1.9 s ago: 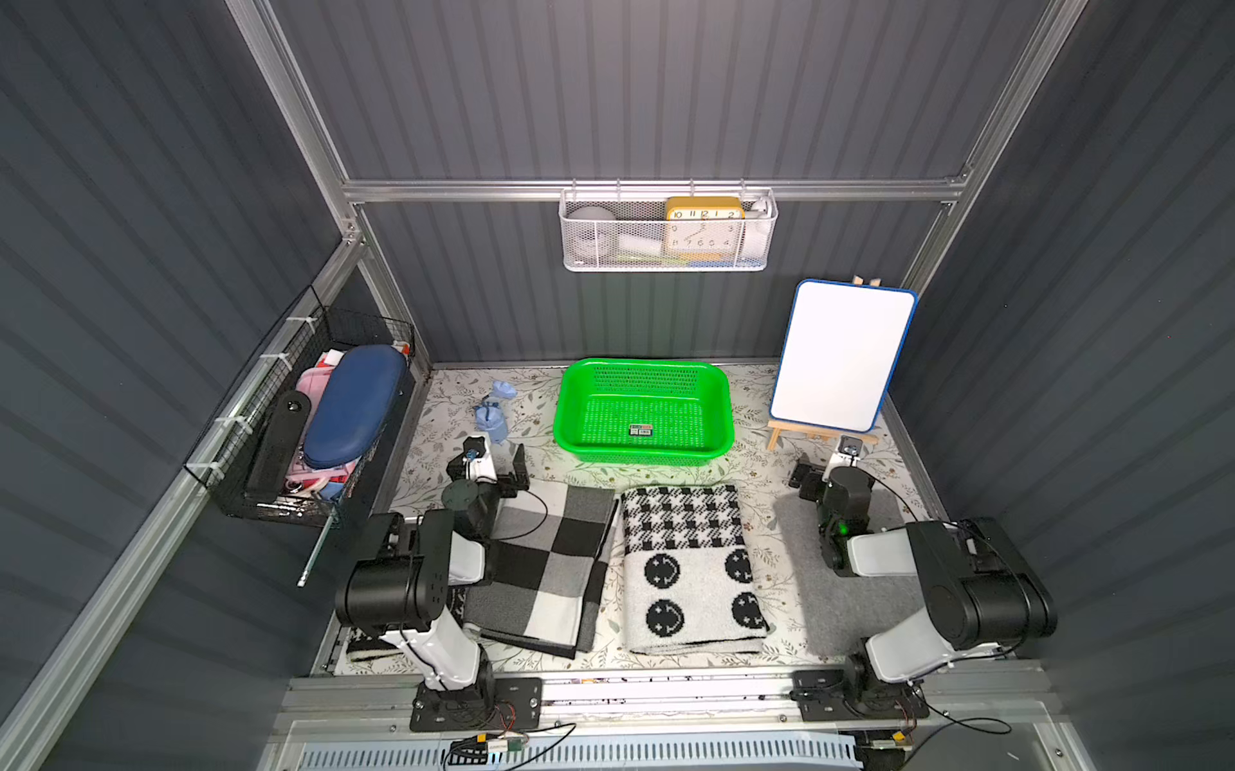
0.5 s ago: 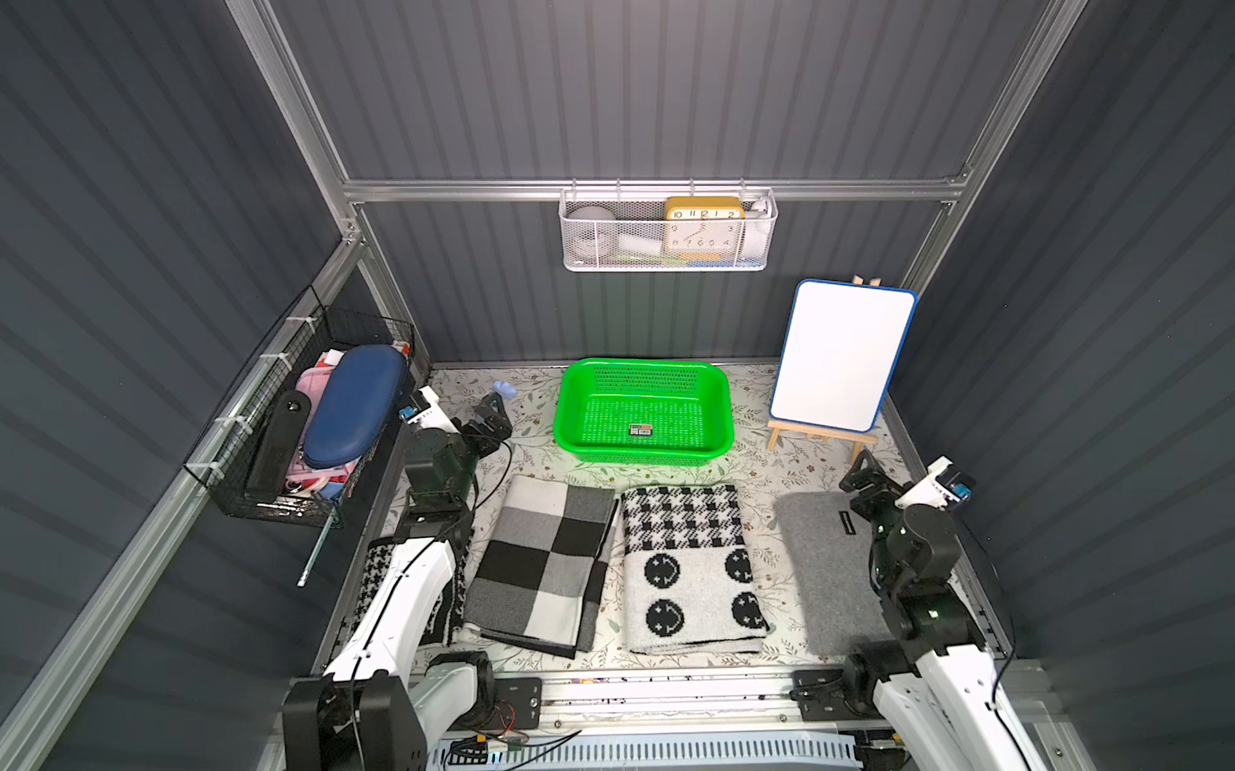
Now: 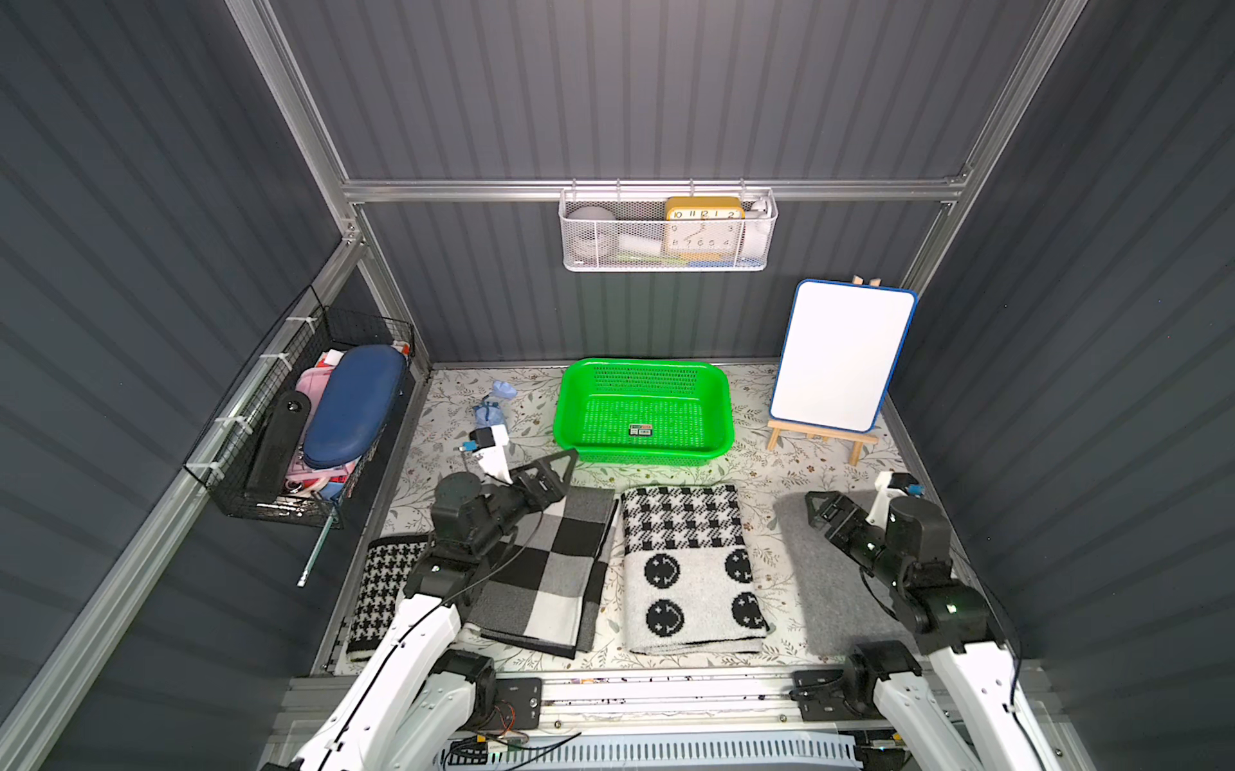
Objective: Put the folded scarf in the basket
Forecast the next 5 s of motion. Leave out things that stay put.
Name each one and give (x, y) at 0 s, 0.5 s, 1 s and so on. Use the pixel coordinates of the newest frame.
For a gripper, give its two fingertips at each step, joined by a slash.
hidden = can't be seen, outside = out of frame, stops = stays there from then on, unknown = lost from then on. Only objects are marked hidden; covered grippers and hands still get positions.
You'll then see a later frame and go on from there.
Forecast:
left gripper: (575, 451)/(565, 482) (662, 534)/(652, 553) (665, 571)/(657, 591) (656, 583)/(646, 602) (641, 604)/(638, 612) (645, 562)/(644, 569) (654, 493)/(664, 517) (633, 545)/(639, 565) (643, 588)/(650, 609) (660, 585)/(668, 598) (660, 553)/(660, 561)
right gripper: (809, 493)/(810, 518) (745, 495)/(733, 518) (735, 497)/(725, 518) (728, 499)/(719, 518) (729, 516)/(725, 525) (754, 551)/(750, 560) (780, 553)/(770, 572) (754, 507)/(745, 530) (743, 505)/(733, 528) (745, 527)/(738, 539) (740, 547)/(736, 555)

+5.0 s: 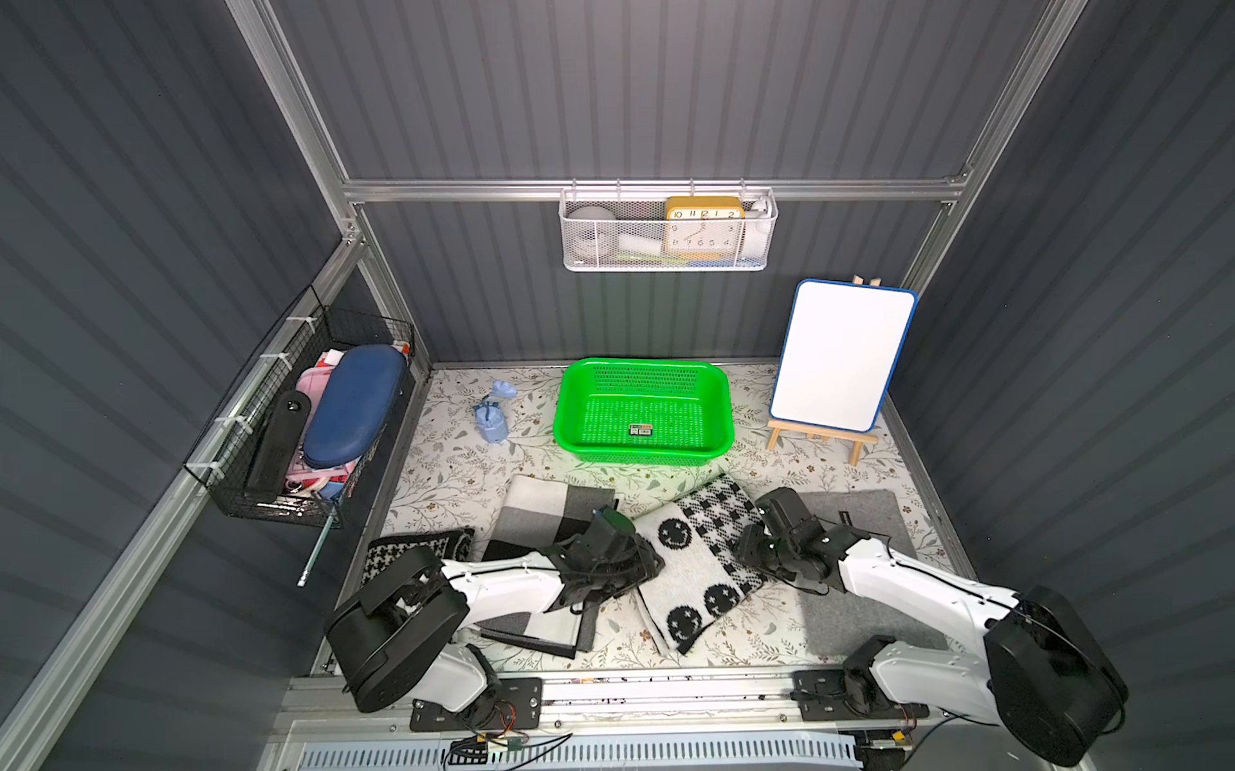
smiley and houndstooth scarf: (702, 559) (697, 549) (697, 549) (697, 549) (697, 549) (697, 549) (700, 538) (700, 511) (678, 421) (661, 389) (650, 384)
left gripper: (660, 557)/(660, 565) (654, 493)/(662, 509) (648, 493)/(658, 513) (644, 510)/(651, 530) (641, 522)/(646, 542) (642, 533)/(645, 543) (651, 523)/(652, 531) (652, 497)/(652, 505) (633, 411)/(633, 418) (615, 378)/(615, 385) (604, 375)/(604, 383)
right gripper: (741, 545)/(737, 553) (729, 572)/(726, 582) (783, 540)/(768, 559) (774, 536)/(758, 555) (762, 536)/(745, 555) (753, 548)/(746, 558) (756, 544)/(752, 550) (756, 515)/(753, 520) (732, 421)/(728, 427) (712, 389)/(708, 395) (700, 382)/(697, 388)

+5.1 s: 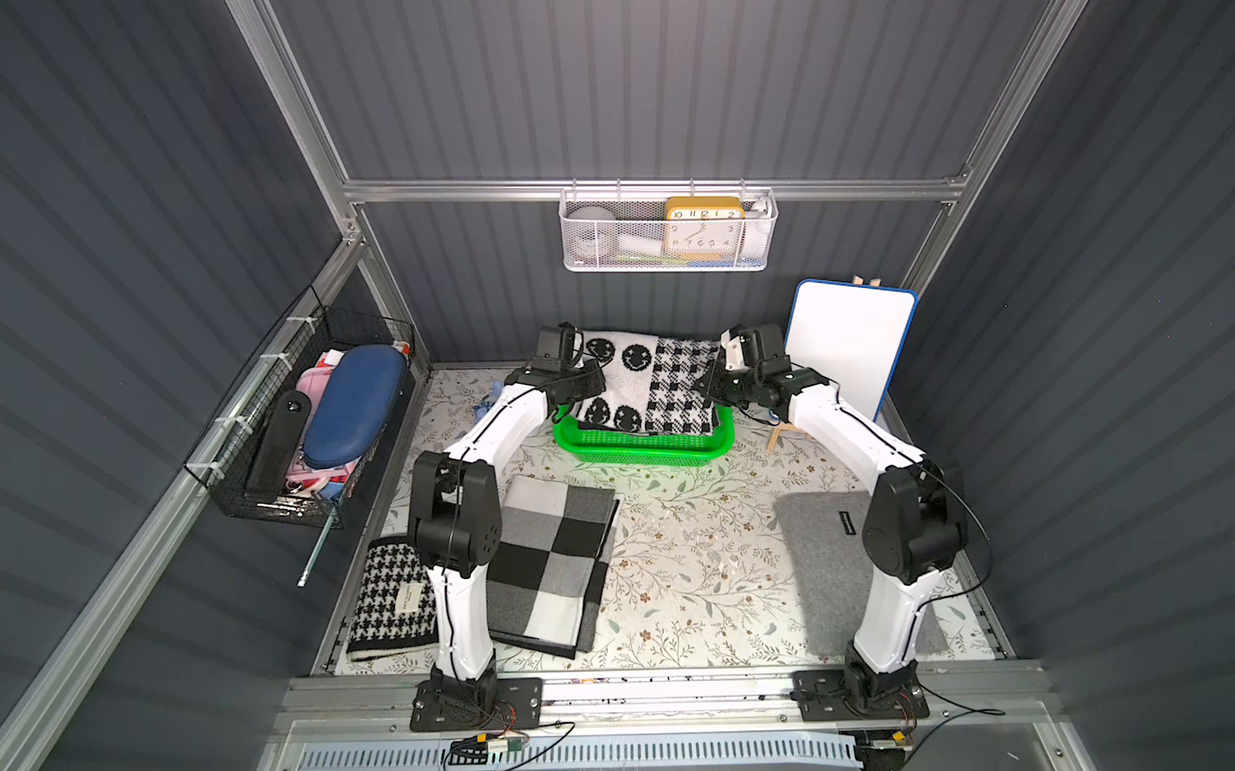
smiley and houndstooth scarf: (648, 384) (648, 402) (648, 414) stops
black, grey and white checkered scarf: (542, 563) (542, 563) (542, 563) (542, 563) (542, 563) (542, 563) (542, 563) (542, 563) (567, 564) (627, 569) (652, 572)
left gripper: (602, 376)/(602, 384) (608, 386)/(608, 395) (617, 387)/(617, 399) (603, 354)/(624, 368) (596, 424)/(624, 436) (581, 517)/(600, 528) (567, 528)/(581, 542) (565, 534)/(579, 545) (568, 533)/(580, 542) (565, 522)/(583, 532) (558, 520)/(585, 532)
right gripper: (699, 382)/(695, 387) (696, 392)/(693, 399) (693, 395)/(689, 407) (707, 390)/(702, 410) (699, 456)/(688, 476) (646, 507)/(637, 524) (616, 507)/(608, 528) (610, 505)/(602, 522) (635, 524)/(631, 532) (702, 555)/(699, 565) (745, 519)/(737, 538)

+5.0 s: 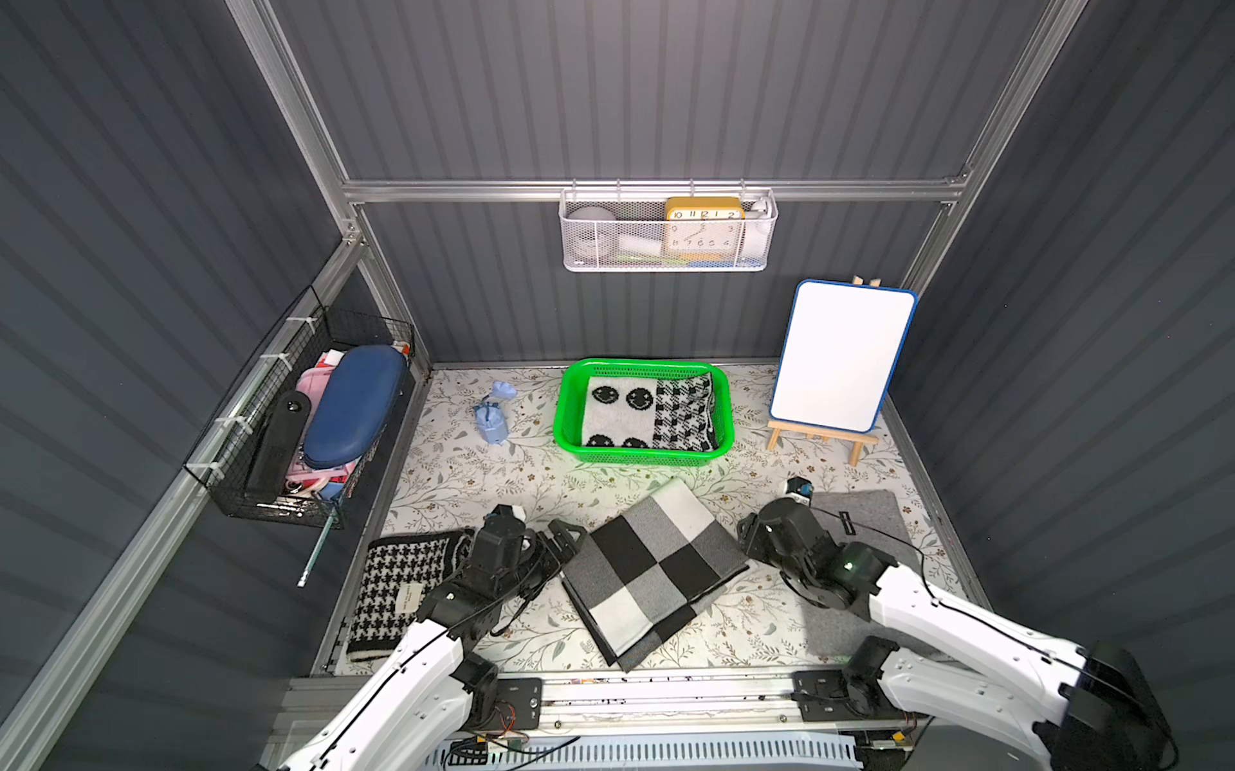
black, grey and white checkered scarf: (652, 572) (652, 572) (652, 573) (652, 580) (652, 580) (652, 580) (652, 580) (652, 580) (652, 573) (658, 545) (664, 493)
left gripper: (558, 520)/(585, 532) (563, 549)/(583, 561) (575, 550)/(583, 556) (584, 514)/(595, 522) (577, 498)/(596, 512) (576, 529)/(595, 543) (580, 538)/(597, 550) (585, 541)/(597, 552) (588, 546)/(592, 551) (594, 516)/(597, 522) (598, 463)/(602, 468)
right gripper: (745, 518)/(737, 538) (702, 522)/(693, 544) (701, 545)/(695, 553) (707, 577)/(700, 588) (738, 542)/(722, 560) (728, 530)/(711, 553) (720, 527)/(701, 549) (711, 534)/(694, 551) (710, 549)/(706, 555) (718, 526)/(712, 532) (724, 482)/(720, 488)

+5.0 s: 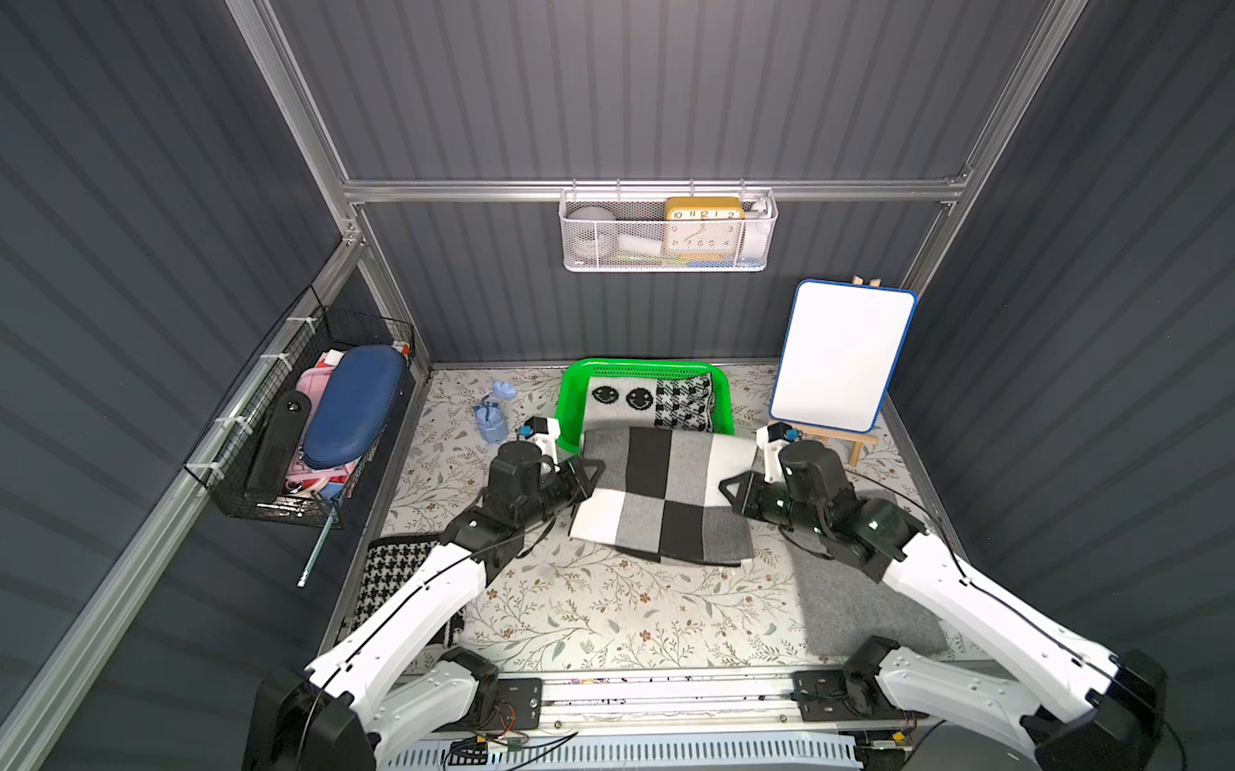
black, grey and white checkered scarf: (664, 493) (657, 414) (646, 386) (646, 394) stops
plain grey scarf: (857, 572) (857, 572) (857, 572) (857, 572) (857, 572) (857, 572) (857, 572) (856, 572) (855, 572) (824, 571) (758, 568)
left gripper: (598, 463)/(602, 468) (592, 393)/(596, 400) (591, 357)/(595, 365) (594, 365)/(598, 375) (603, 351)/(610, 369) (679, 397)/(679, 417) (753, 500)/(756, 519) (808, 590)/(815, 608) (818, 612)/(823, 624) (778, 603)/(785, 612) (678, 556)/(694, 570)
right gripper: (724, 482)/(720, 488) (713, 401)/(709, 407) (700, 372)/(697, 378) (700, 379)/(697, 386) (720, 360)/(707, 377) (774, 433)/(766, 454) (809, 482)/(805, 506) (833, 512)/(829, 539) (839, 518)/(833, 545) (832, 520)/(826, 546) (813, 520)/(805, 544)

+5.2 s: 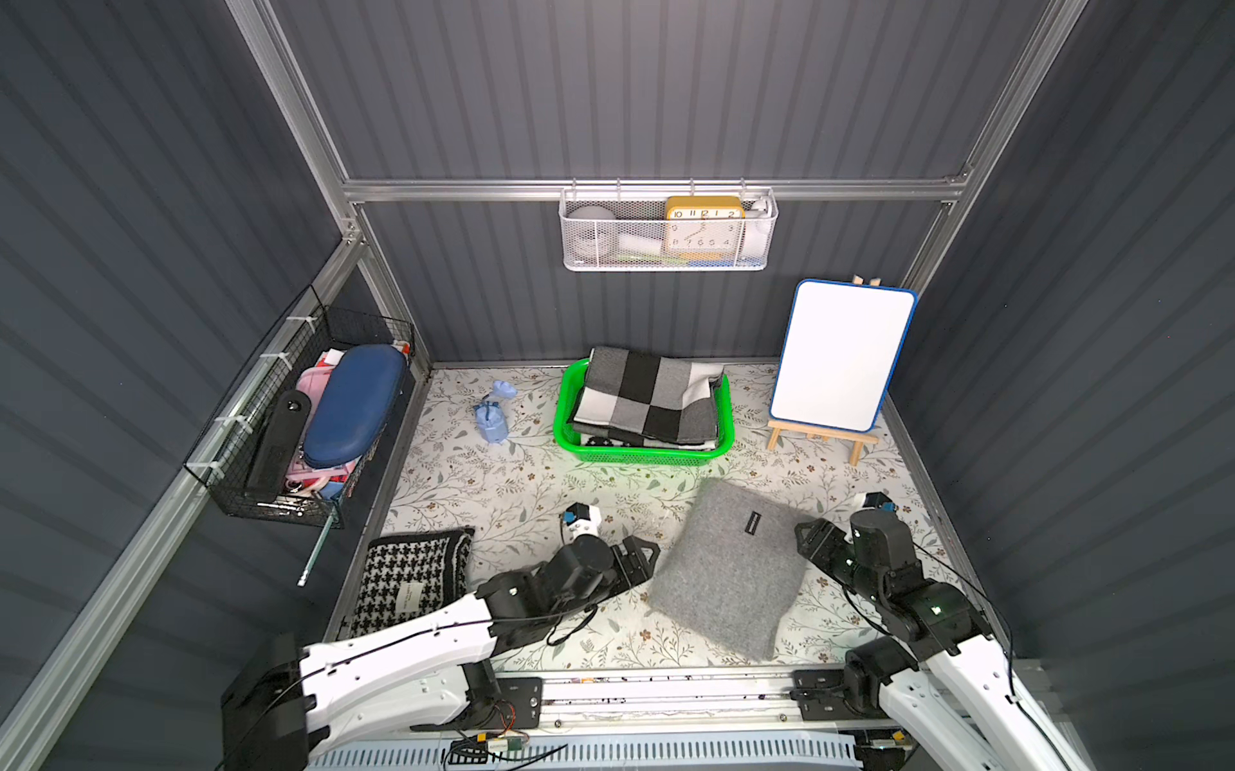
plain grey scarf: (731, 567) (731, 567) (731, 567) (719, 569) (699, 572) (699, 572) (689, 579) (675, 588) stops
left gripper: (639, 538)/(658, 553) (666, 562)/(682, 579) (697, 587)/(707, 603) (672, 567)/(679, 576) (628, 523)/(640, 533) (628, 538)/(643, 549) (628, 550)/(637, 560) (617, 549)/(626, 560) (615, 546)/(628, 561) (614, 556)/(626, 569) (616, 559)/(627, 571)
right gripper: (805, 520)/(797, 544) (788, 509)/(777, 533) (774, 506)/(762, 526) (758, 540)/(751, 550) (746, 561)/(739, 572) (767, 530)/(758, 548) (753, 558)/(746, 567) (750, 560)/(739, 572) (760, 525)/(739, 545) (743, 522)/(719, 545) (733, 522)/(708, 545)

